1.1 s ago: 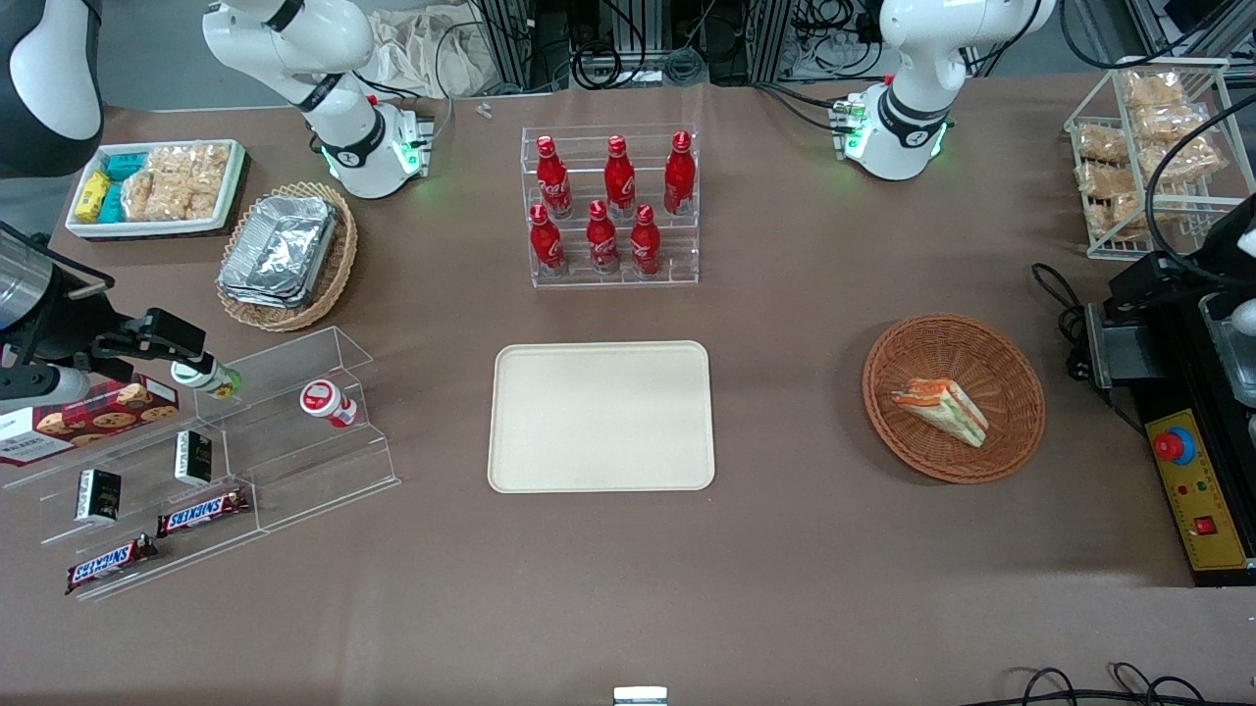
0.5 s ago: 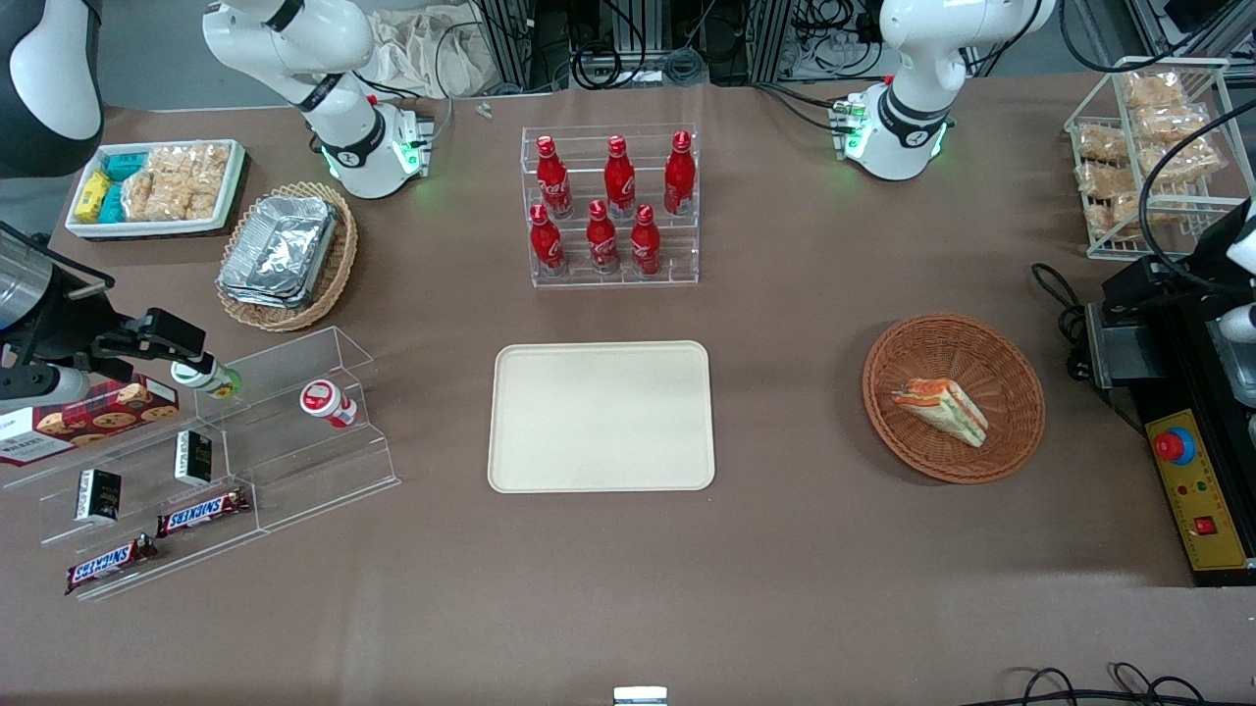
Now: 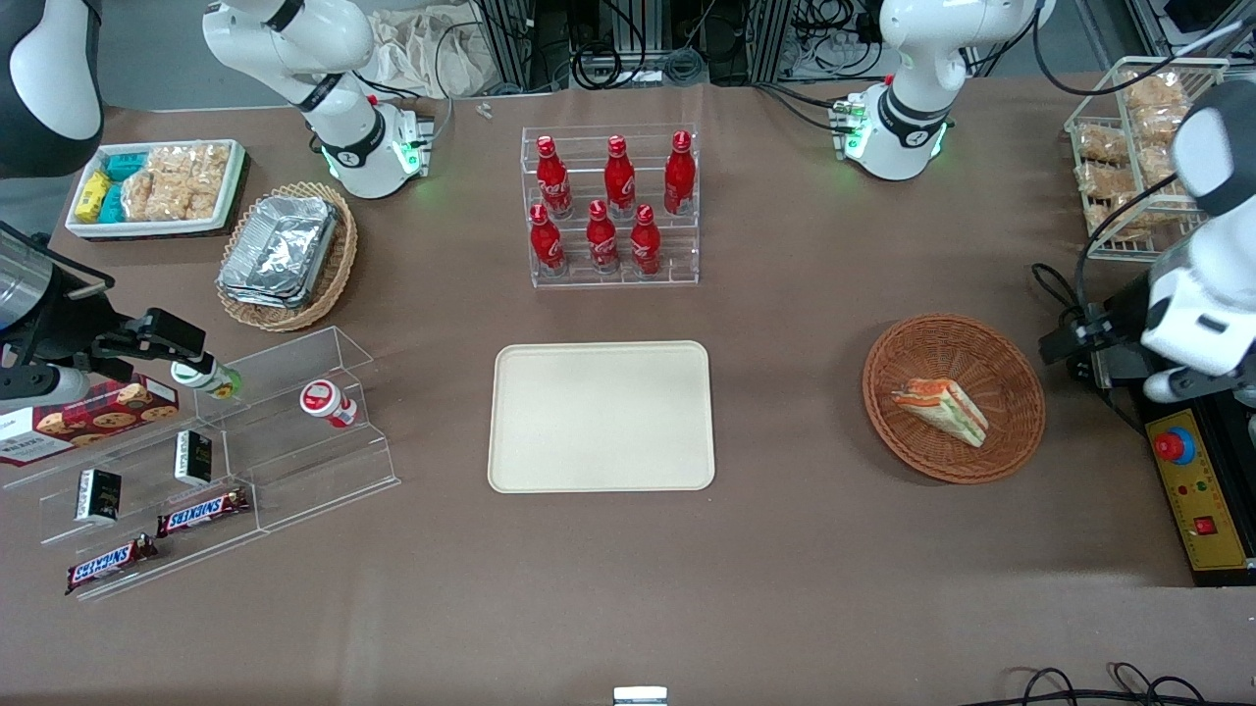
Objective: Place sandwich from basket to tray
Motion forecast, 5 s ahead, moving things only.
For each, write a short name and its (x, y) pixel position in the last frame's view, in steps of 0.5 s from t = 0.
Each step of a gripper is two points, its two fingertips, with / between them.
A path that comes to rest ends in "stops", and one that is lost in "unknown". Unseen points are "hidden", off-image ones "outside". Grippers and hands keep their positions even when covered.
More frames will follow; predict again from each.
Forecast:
wrapped triangular sandwich: (944, 410) (944, 410) (944, 410) (944, 410) (947, 409) (973, 392) (972, 365) (879, 361) (764, 388) (689, 414) (684, 418)
gripper: (1045, 362)/(1111, 344) (986, 400)/(1031, 366) (959, 421)/(992, 382) (939, 424)/(969, 385) (940, 417)/(953, 397) (986, 395)/(991, 387) (986, 361)/(993, 354) (880, 349)/(889, 346) (758, 356)/(767, 357) (681, 391)/(688, 393) (675, 396)/(692, 400)

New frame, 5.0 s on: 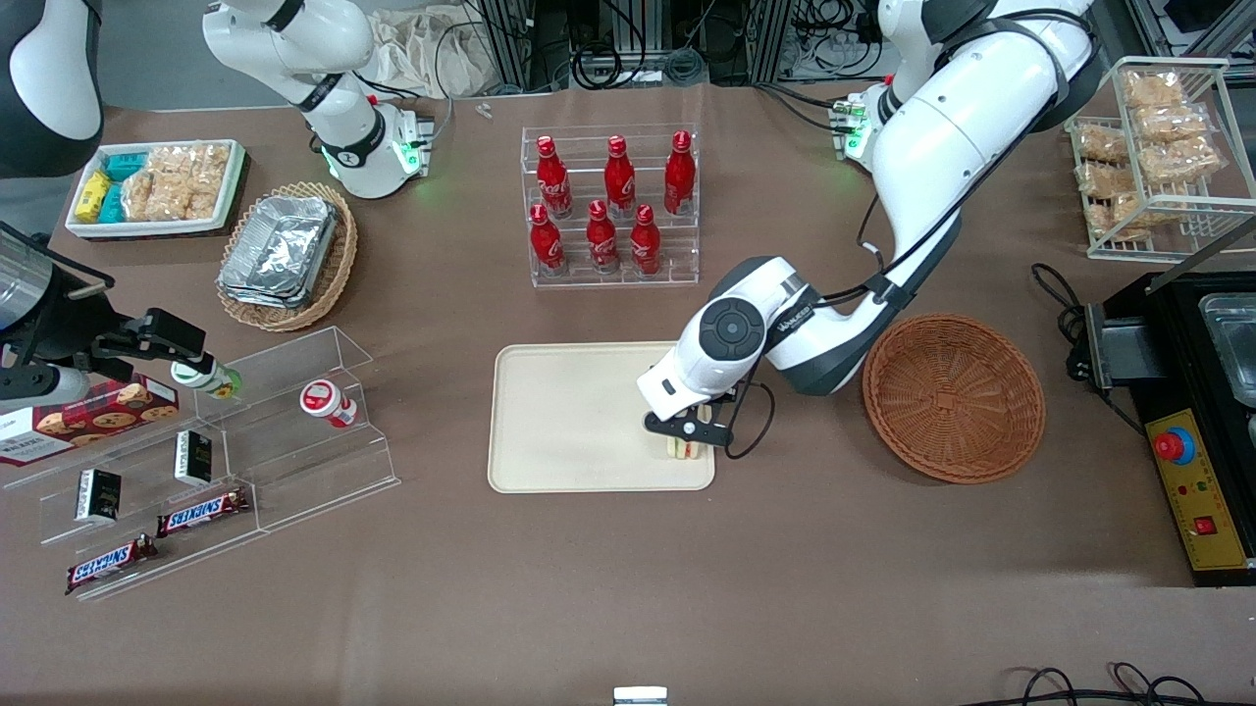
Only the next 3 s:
gripper: (675, 396)/(689, 399) (673, 398)/(724, 403) (760, 360)/(824, 367) (938, 324)/(1018, 325) (1006, 325)/(1087, 318) (1043, 328)/(1123, 320) unknown

